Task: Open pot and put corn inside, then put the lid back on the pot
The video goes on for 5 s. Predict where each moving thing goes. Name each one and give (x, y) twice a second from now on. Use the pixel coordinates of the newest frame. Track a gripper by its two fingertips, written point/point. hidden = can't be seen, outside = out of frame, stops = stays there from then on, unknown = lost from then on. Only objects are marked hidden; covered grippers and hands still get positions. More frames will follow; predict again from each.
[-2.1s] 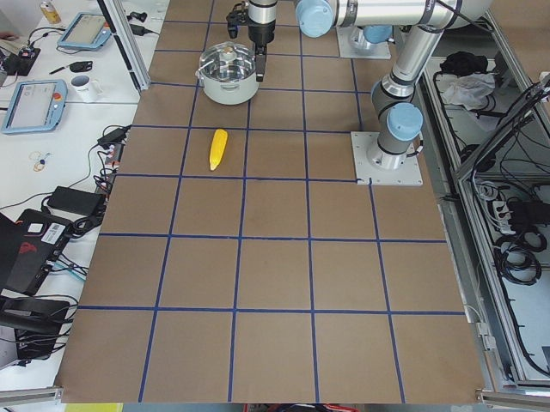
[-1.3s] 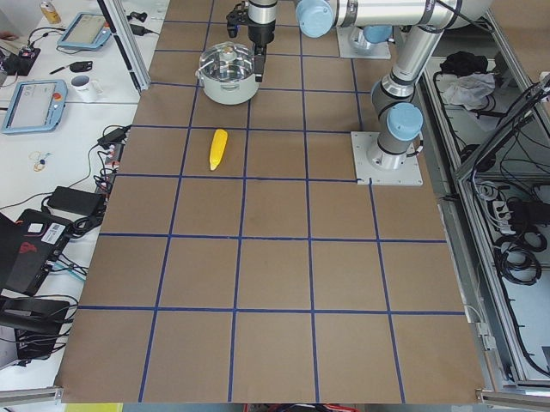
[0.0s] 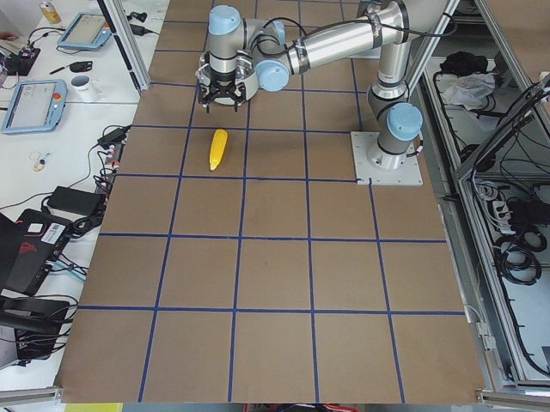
yellow corn cob: (218, 148) (218, 148) (218, 148) (218, 148) (218, 149) (218, 149) (217, 149) (214, 129) (212, 104) (219, 73) (221, 68)
glass pot lid: (227, 61) (227, 61) (227, 61) (227, 61) (227, 61) (227, 61) (227, 61) (237, 34) (246, 9) hidden hidden
robot's left gripper: (210, 113)/(235, 111) (208, 124)/(233, 124) (206, 137)/(229, 138) (205, 143)/(227, 144) (208, 150)/(230, 150) (208, 152)/(230, 151) (211, 153)/(228, 153) (211, 145)/(221, 146) (206, 105)/(216, 107) (216, 74)/(224, 76) (222, 64)/(229, 65)
robot's right gripper: outside (231, 28)/(234, 17) (221, 51)/(224, 40) (221, 58)/(225, 47) (222, 60)/(226, 49) (223, 61)/(226, 51) (224, 60)/(225, 53) (226, 43)/(227, 36) (244, 0)/outside outside outside

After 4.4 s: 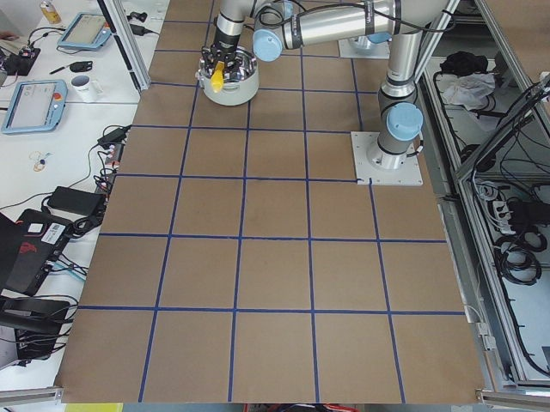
yellow corn cob: (218, 75) (221, 69) (223, 64) (225, 59) (226, 63) (228, 66) (232, 69) stops
glass pot lid: hidden hidden hidden hidden hidden hidden hidden hidden hidden (242, 21) (236, 35)
robot's left gripper: (214, 77)/(222, 79) (220, 65)/(228, 66) (220, 58)/(228, 59) (220, 61)/(227, 63) (222, 65)/(229, 65) (217, 61)/(234, 62) (215, 44)/(235, 44) (211, 55)/(230, 46) (213, 65)/(225, 49) (221, 69)/(228, 52) (236, 77)/(238, 59)
robot's right gripper: outside outside outside outside outside outside outside outside outside (240, 17)/(241, 11) (230, 45)/(231, 38)

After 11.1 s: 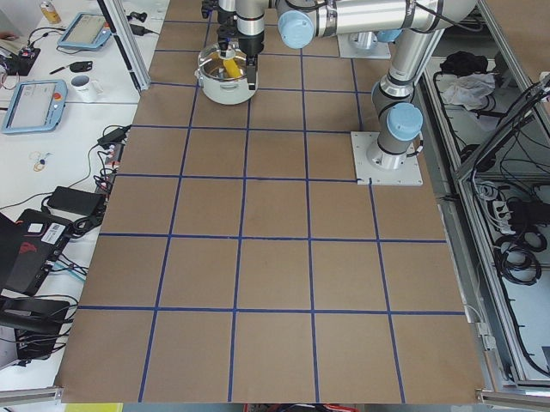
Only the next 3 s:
robot's right gripper: (222, 57)/(223, 51) (222, 58)/(224, 52) (222, 59)/(224, 52) (222, 60)/(224, 52) (224, 50)/(226, 38) (250, 5)/outside outside

